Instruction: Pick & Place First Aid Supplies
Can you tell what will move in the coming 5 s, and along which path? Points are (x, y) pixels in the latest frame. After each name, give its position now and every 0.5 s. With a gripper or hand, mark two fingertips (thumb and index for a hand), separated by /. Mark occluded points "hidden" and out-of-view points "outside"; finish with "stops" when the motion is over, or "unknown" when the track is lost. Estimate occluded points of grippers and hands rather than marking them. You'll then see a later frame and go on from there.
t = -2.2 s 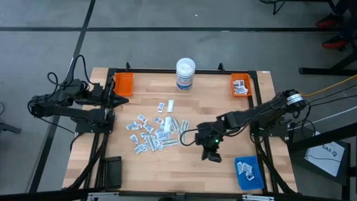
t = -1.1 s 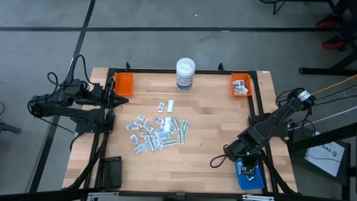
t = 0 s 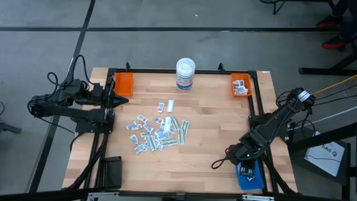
robot's right gripper: (247, 168)/(247, 165) (227, 168)/(227, 164) (213, 162)/(211, 158) (191, 150)/(189, 145) (175, 142)/(173, 137) (166, 138)/(165, 133) (162, 139)/(161, 135) (163, 137)/(162, 132) (163, 136)/(163, 132) (163, 136)/(163, 135) (164, 143)/(164, 143)

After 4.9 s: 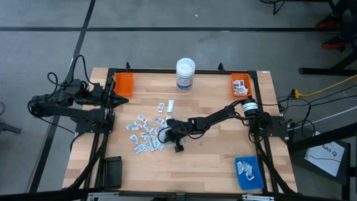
blue and white wipe packet: (163, 137) (166, 141) (170, 143) (184, 150) (199, 156) (210, 162) hidden hidden hidden hidden hidden
robot's right gripper: (163, 140)/(163, 140) (164, 145)/(164, 145) (168, 148)/(168, 148) (176, 148)/(176, 148) (193, 155)/(193, 155) (216, 165)/(216, 165) (243, 176)/(243, 176) (252, 174)/(252, 174) (249, 173)/(250, 170) (239, 172)/(239, 168) (218, 159)/(217, 154)

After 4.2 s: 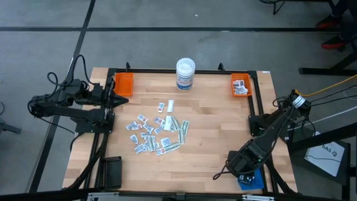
blue and white wipe packet: (166, 142) (166, 142) (166, 142) (166, 142) (166, 142) (166, 142) (166, 142) (166, 142) (166, 145) (168, 151) (178, 154)
robot's right gripper: (246, 173)/(247, 168) (230, 168)/(230, 163) (209, 150)/(208, 145) (189, 141)/(188, 136) (175, 137)/(174, 132) (167, 141)/(166, 137) (165, 140)/(164, 136) (165, 140)/(164, 137) (166, 140)/(166, 140) (166, 146)/(166, 146) (175, 150)/(175, 150)

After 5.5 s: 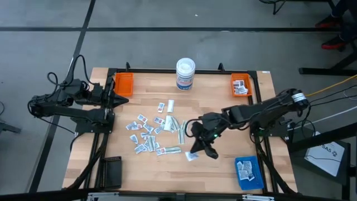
blue and white wipe packet: (191, 156) (217, 158) (239, 162) (244, 167) hidden hidden (245, 165) stops
robot's right gripper: (191, 151)/(191, 151) (214, 152)/(214, 152) (241, 156)/(241, 156) (247, 165)/(247, 165) (248, 169)/(248, 168) (246, 170)/(247, 165) (238, 174)/(239, 169) (225, 168)/(224, 163) (207, 151)/(205, 145) (195, 149)/(193, 143) (183, 139)/(182, 133)

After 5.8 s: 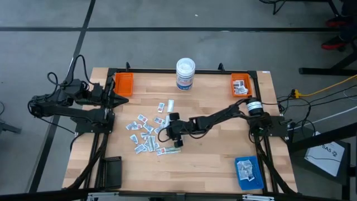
robot's right gripper: (166, 133)/(165, 127) (165, 125)/(166, 119) (164, 127)/(164, 123) (159, 132)/(159, 124) (160, 138)/(158, 130) (169, 138)/(167, 129) (184, 140)/(182, 131) (198, 134)/(197, 124) (204, 128)/(204, 119) (217, 132)/(215, 122) (222, 130)/(219, 120)

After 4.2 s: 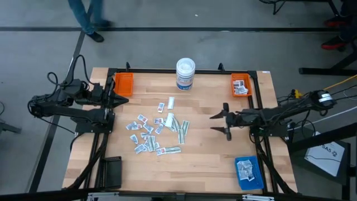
human hand: outside outside (198, 11)/(195, 13) (231, 14)/(229, 16) (234, 15)/(231, 17) (220, 30)/(217, 31) (205, 32)/(202, 34) (212, 29)/(209, 31) (235, 23)/(233, 25) (281, 19)/(278, 21) outside
robot's left gripper: (128, 101)/(128, 101) (129, 101)/(128, 101) (129, 101)/(128, 101) (129, 101)/(128, 101) (128, 101)/(128, 101) (128, 101)/(128, 101) (128, 99)/(128, 99) (130, 101)/(129, 101) (145, 92)/(146, 96) (156, 100)/(156, 106) (161, 108)/(160, 112)
robot's right gripper: (210, 127)/(209, 118) (219, 131)/(217, 121) (224, 129)/(221, 120) (226, 124)/(224, 115) stops

